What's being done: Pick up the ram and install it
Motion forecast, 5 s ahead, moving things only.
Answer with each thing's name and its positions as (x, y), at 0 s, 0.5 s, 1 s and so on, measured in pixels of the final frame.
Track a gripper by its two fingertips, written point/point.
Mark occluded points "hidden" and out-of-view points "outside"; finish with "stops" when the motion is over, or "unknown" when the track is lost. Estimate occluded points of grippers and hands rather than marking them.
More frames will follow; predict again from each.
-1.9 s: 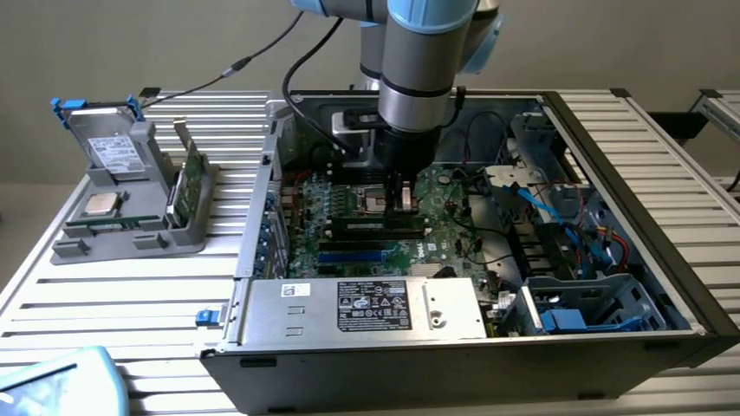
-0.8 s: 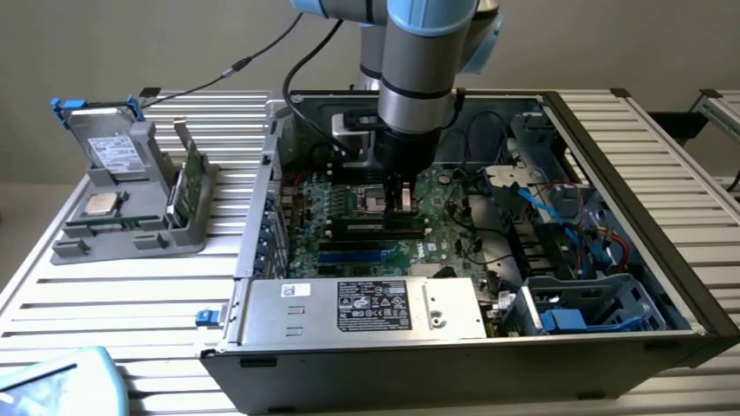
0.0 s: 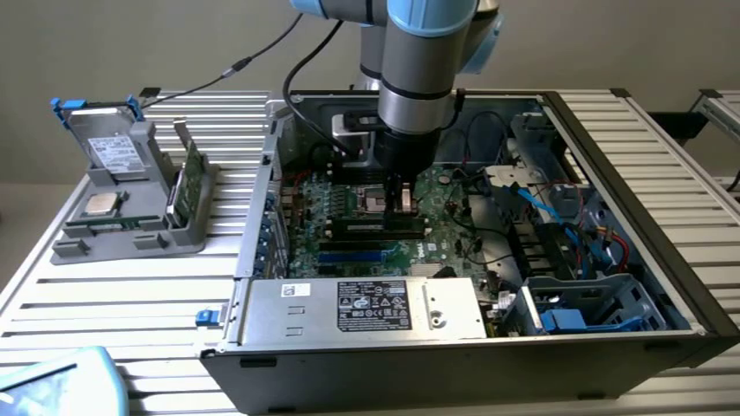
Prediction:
gripper: (391, 223)/(391, 225) (391, 224)/(391, 226) (391, 224)/(391, 226) (390, 225)/(391, 226) (390, 226)/(391, 227) (390, 226)/(391, 227) (390, 226)/(391, 227) (390, 226)/(391, 228) (389, 221)/(391, 233) (389, 217)/(392, 236) (385, 209)/(389, 230)

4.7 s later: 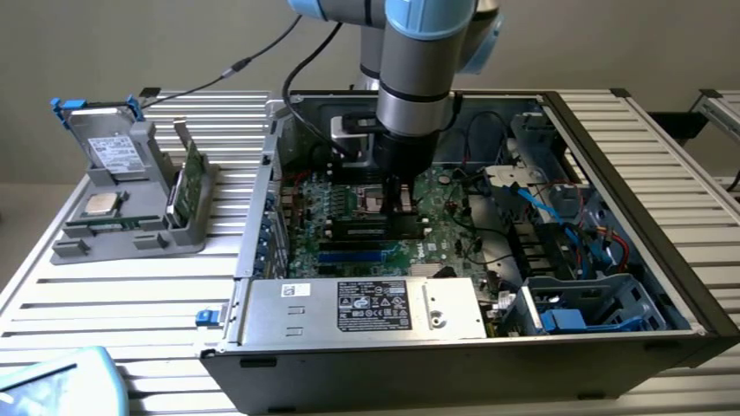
gripper: (388, 214)/(391, 235) (383, 207)/(387, 228) (382, 206)/(386, 227) (382, 206)/(386, 227) (382, 206)/(386, 227) (383, 211)/(385, 224) (384, 217)/(384, 218) (392, 217)/(392, 217) (399, 217)/(399, 218) stops

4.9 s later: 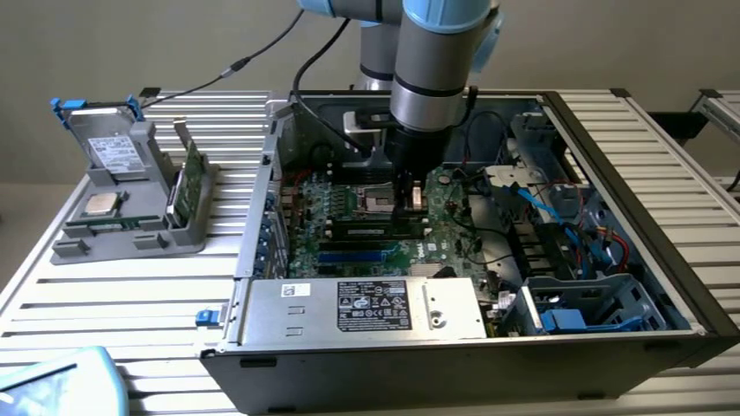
gripper: (399, 223)/(399, 223) (399, 223)/(399, 223) (399, 223)/(399, 223) (398, 221)/(398, 222) (391, 221)/(391, 222) (384, 221)/(384, 222) (381, 221)/(381, 222) stops

